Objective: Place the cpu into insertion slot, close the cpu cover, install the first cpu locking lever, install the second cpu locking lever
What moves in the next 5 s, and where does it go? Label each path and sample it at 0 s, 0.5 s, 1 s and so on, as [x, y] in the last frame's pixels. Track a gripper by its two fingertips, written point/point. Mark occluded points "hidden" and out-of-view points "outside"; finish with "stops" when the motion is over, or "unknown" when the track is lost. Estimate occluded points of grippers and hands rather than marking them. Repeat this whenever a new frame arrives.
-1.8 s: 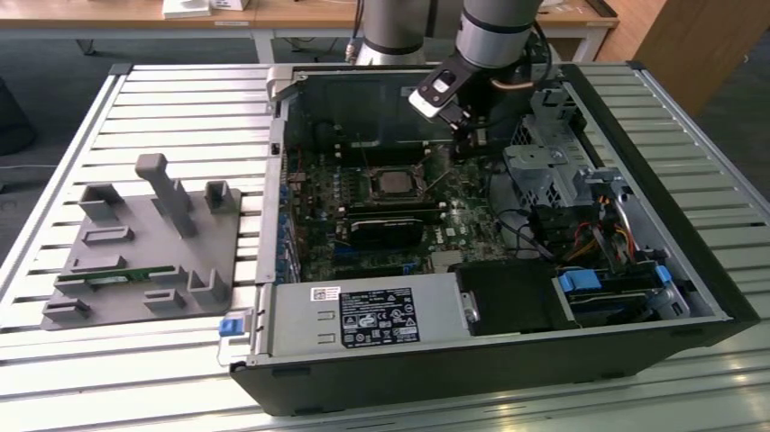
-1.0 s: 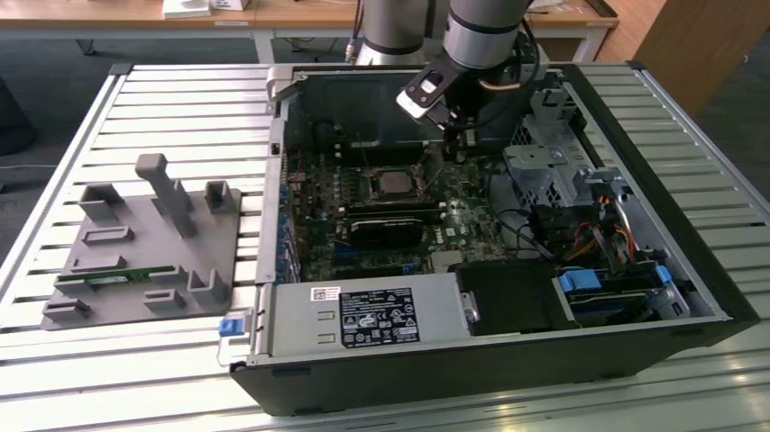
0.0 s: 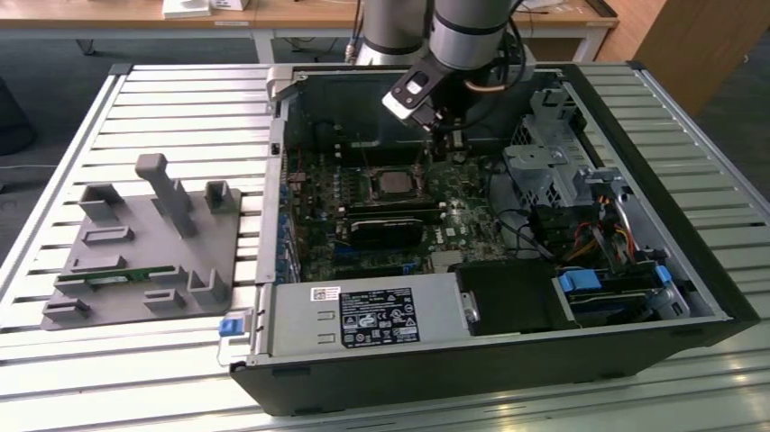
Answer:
first metal CPU locking lever: [425, 174] [422, 174] [420, 175] [417, 175] [415, 175] [413, 176] [411, 177] [409, 178] [407, 179] stops
gripper: [437, 168]/[437, 168] [432, 169]/[432, 169] [428, 170]/[428, 170] [426, 172]/[426, 171] [417, 174]/[417, 174] [411, 175]/[411, 175] [409, 176]/[409, 176] [406, 178]/[406, 178] [406, 180]/[406, 179] [404, 181]/[404, 181] [400, 183]/[400, 183]

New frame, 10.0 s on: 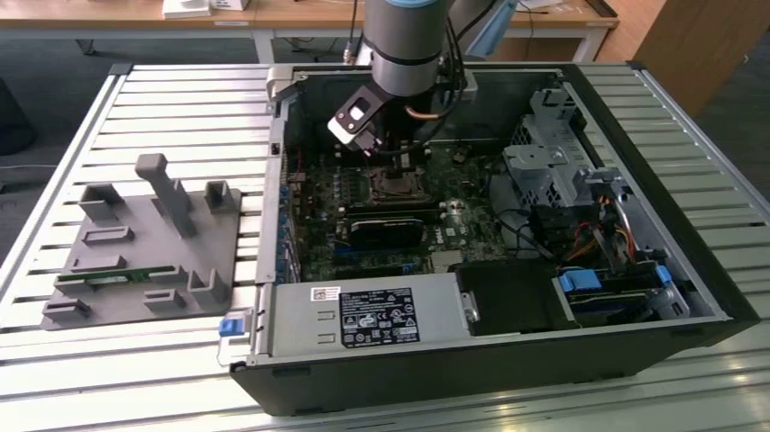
gripper: [394, 186]/[394, 186] [397, 186]/[397, 186] [398, 186]/[398, 185] [398, 184]/[398, 184] [398, 181]/[398, 180] [398, 178]/[398, 178] [399, 174]/[399, 174] stops

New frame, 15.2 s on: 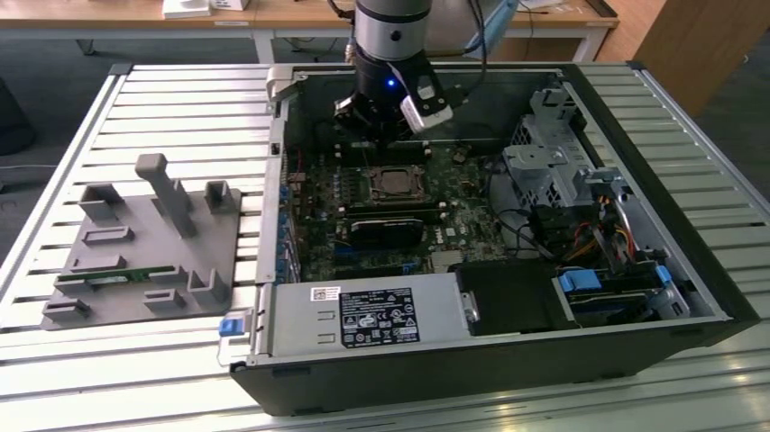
second metal CPU locking lever: [365, 157] [365, 157] [365, 157] [365, 157] [365, 157] [365, 157] [365, 157] [365, 157] [366, 156] [371, 155] [383, 158]
gripper: [381, 166]/[380, 166] [375, 166]/[374, 166] [366, 167]/[366, 167] [362, 165]/[362, 165] [355, 164]/[355, 164] [353, 160]/[352, 160] [351, 156]/[351, 156] [350, 152]/[350, 152] [355, 152]/[355, 152] [365, 151]/[365, 151] [378, 151]/[377, 151]

